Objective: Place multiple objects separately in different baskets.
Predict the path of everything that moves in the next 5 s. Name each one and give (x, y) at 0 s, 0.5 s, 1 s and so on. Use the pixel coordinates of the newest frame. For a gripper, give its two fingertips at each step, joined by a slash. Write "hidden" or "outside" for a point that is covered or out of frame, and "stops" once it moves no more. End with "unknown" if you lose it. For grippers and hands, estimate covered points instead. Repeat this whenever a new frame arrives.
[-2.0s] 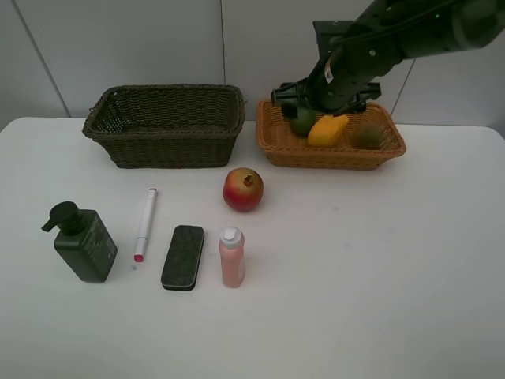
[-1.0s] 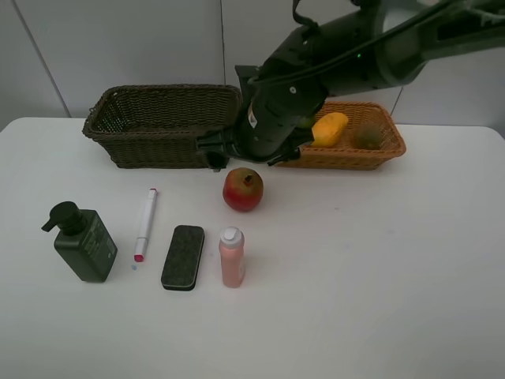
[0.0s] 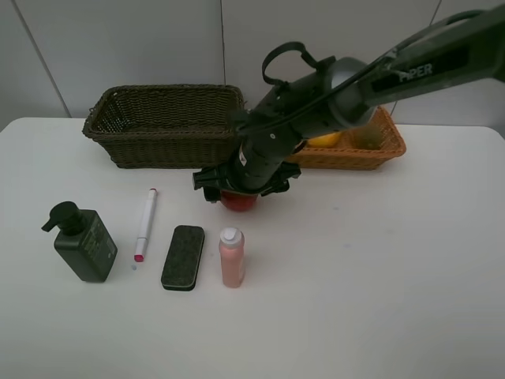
red pomegranate: (240, 189) (240, 189) (240, 189) (242, 189) (246, 188) (255, 173) (286, 140) (331, 113) (358, 104) (353, 112) (350, 119)
right gripper: (212, 201)/(266, 196) (214, 201)/(265, 196) (217, 201)/(264, 196) (220, 201)/(263, 196) (224, 199)/(267, 194) (233, 183)/(277, 178) (264, 146)/(308, 144) (312, 114)/(353, 116) (342, 104)/(379, 110) (337, 113)/(373, 118) (334, 121)/(370, 125)

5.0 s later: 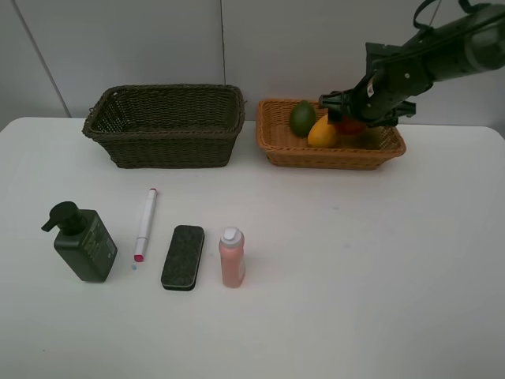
red pomegranate: (350, 118) (350, 127) (350, 135) stops
right gripper: (334, 121)/(370, 125) (333, 122)/(373, 126) (332, 123)/(376, 128) (340, 120)/(388, 123) (351, 116)/(402, 117) (370, 118)/(416, 119) outside outside outside outside outside

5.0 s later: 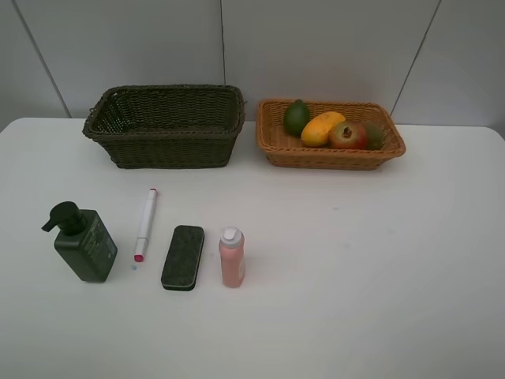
left gripper: outside outside outside outside outside outside (0, 193)/(12, 193) (0, 198)/(34, 197) (12, 207)/(67, 208) (32, 218)/(92, 219) (49, 227)/(105, 225)

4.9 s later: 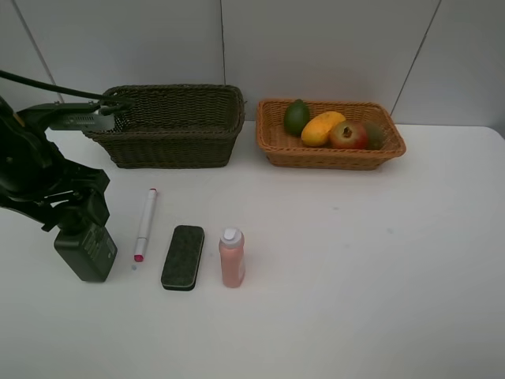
dark green pump bottle: (82, 242) (82, 242) (82, 242) (82, 243) (81, 243) (81, 237) (81, 198) (82, 124) (96, 77) (113, 91) (126, 103)
left gripper: (47, 226)/(103, 224) (55, 231)/(111, 230) (61, 235)/(117, 235) (65, 234)/(110, 234) (70, 233)/(104, 231) (70, 226)/(105, 225) (70, 185)/(106, 187) (72, 110)/(108, 115) (86, 64)/(118, 66) (104, 82)/(130, 83) (118, 98)/(140, 98)

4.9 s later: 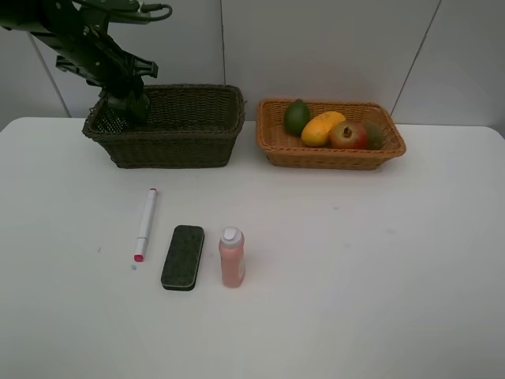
dark green pump bottle: (125, 101) (129, 109) (129, 111) (126, 120) (124, 126) (124, 126) (124, 126) hidden hidden hidden hidden
left gripper: (117, 96)/(140, 96) (120, 105)/(142, 104) (119, 105)/(143, 104) (109, 99)/(149, 98) (108, 95)/(152, 96) (104, 95)/(151, 92) (97, 116)/(148, 107) (106, 164)/(157, 158) (116, 212)/(166, 209) (122, 226)/(171, 222) (124, 227)/(172, 222)

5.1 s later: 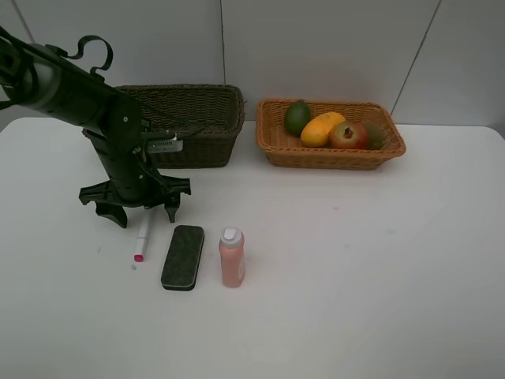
white marker with red cap: (146, 225) (146, 225) (145, 226) (144, 227) (142, 222) (134, 190) (139, 146) (144, 101) (149, 66) (154, 77) (158, 86)
left gripper: (124, 227)/(172, 222) (126, 226)/(170, 223) (135, 225)/(157, 225) (137, 226)/(151, 226) (135, 222)/(150, 222) (127, 191)/(142, 192) (132, 146)/(147, 146) (138, 101)/(152, 101) (144, 64)/(157, 65) (148, 77)/(161, 77) (152, 87)/(165, 88)

